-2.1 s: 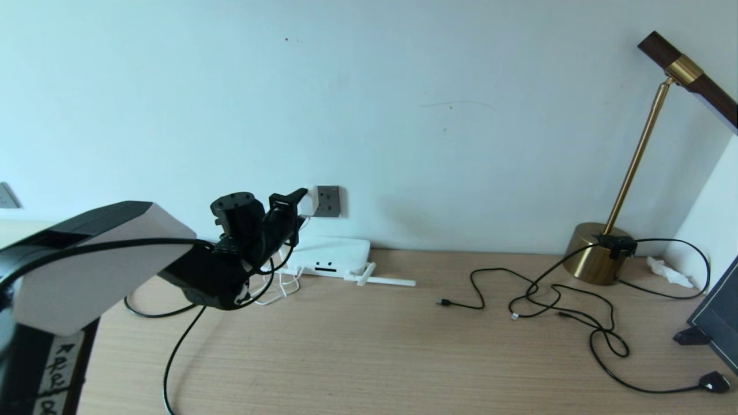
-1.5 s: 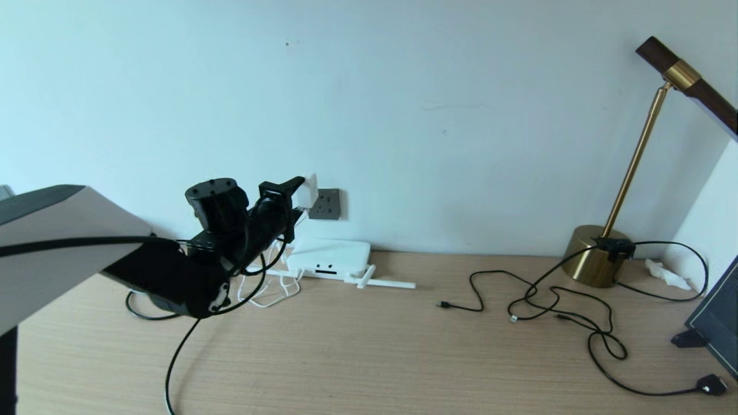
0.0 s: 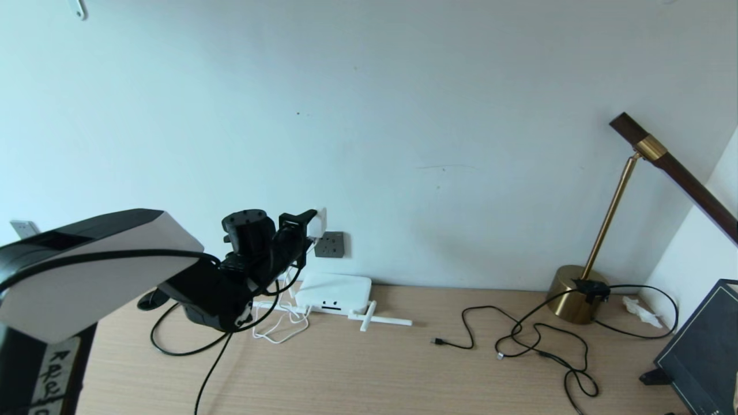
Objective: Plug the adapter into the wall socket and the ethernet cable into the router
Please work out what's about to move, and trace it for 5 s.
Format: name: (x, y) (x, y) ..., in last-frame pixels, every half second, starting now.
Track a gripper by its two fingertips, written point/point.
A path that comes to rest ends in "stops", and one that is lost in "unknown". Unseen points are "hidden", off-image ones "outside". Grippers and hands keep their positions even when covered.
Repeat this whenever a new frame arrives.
white power adapter: (315, 225) (315, 226) (316, 226) (317, 226) (314, 221) (311, 216) (309, 209) (307, 203) stops
robot's left gripper: (310, 236)/(313, 216) (311, 238)/(313, 218) (311, 238)/(313, 218) (311, 237)/(314, 217) (311, 237)/(314, 217) (310, 233)/(312, 212) (301, 222)/(302, 202) (302, 214)/(303, 194) (305, 216)/(306, 196) stops

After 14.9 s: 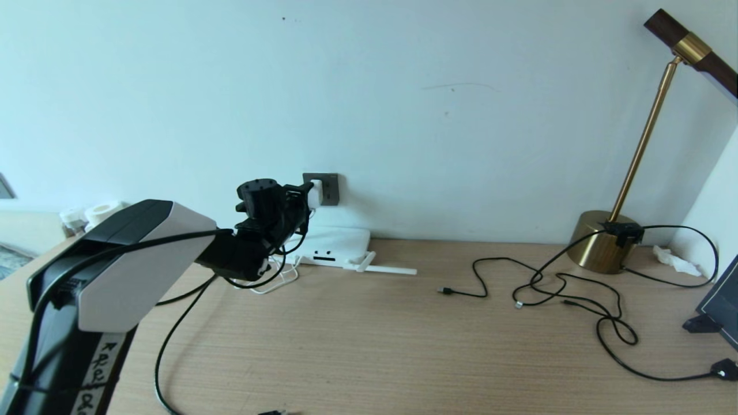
robot's left gripper: (308, 206)/(310, 187) (310, 206)/(311, 187) (312, 206)/(313, 187) (313, 207)/(314, 188) (313, 207)/(314, 188) (316, 207)/(317, 188) (320, 207)/(322, 188) (322, 207)/(323, 187) stops

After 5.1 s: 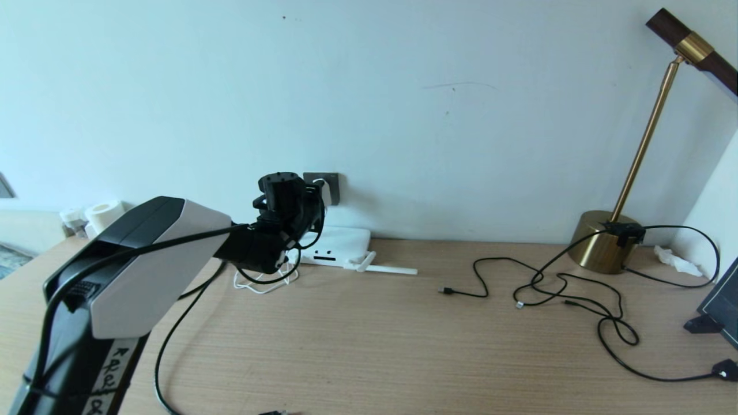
white power adapter: (322, 194) (322, 194) (317, 206) (313, 218) (339, 233) (383, 224) (427, 210) (444, 229) (458, 238) (474, 240) (490, 243)
robot's left gripper: (325, 203)/(326, 183) (324, 202)/(325, 182) (318, 204)/(319, 184) (311, 228)/(314, 208) (290, 282)/(308, 270) (372, 226)/(394, 215) (408, 200)/(426, 190) (417, 238)/(438, 249) (439, 212)/(460, 235) (483, 221)/(506, 254) (475, 230)/(496, 260)
robot's right gripper: outside outside outside outside outside outside outside (736, 192)/(714, 257) (569, 121)/(562, 216) (511, 150)/(515, 234) (490, 172)/(500, 256)

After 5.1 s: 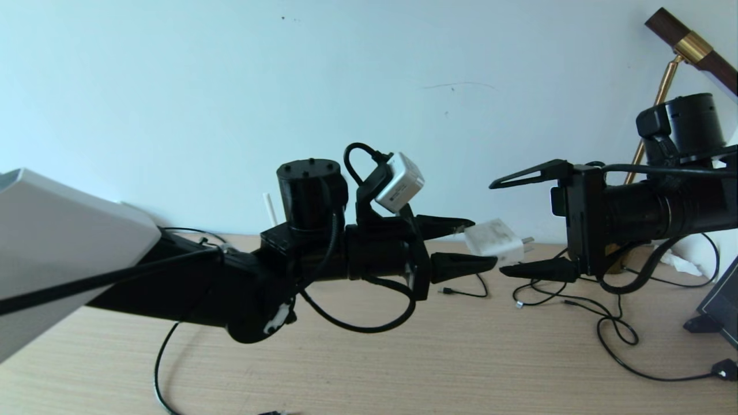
white power adapter: (495, 243) (488, 250) (484, 255) (485, 259) (486, 261) (485, 260) (482, 247) (476, 229) (470, 211) (466, 215) (462, 219)
robot's left gripper: (469, 229)/(489, 258) (461, 235)/(479, 267) (460, 241)/(477, 272) (461, 242)/(478, 275) (463, 243)/(481, 277) (459, 237)/(485, 285) (438, 213)/(463, 283) (425, 181)/(452, 255) (444, 179)/(471, 265) (444, 194)/(469, 281) (448, 182)/(475, 267)
robot's right gripper: (493, 180)/(503, 264) (494, 204)/(504, 287) (489, 207)/(500, 290) (491, 228)/(497, 272) (491, 242)/(493, 261) (491, 242)/(493, 262) (497, 207)/(499, 229) (482, 187)/(485, 207) (472, 197)/(475, 216) (468, 200)/(472, 219) (465, 205)/(469, 224)

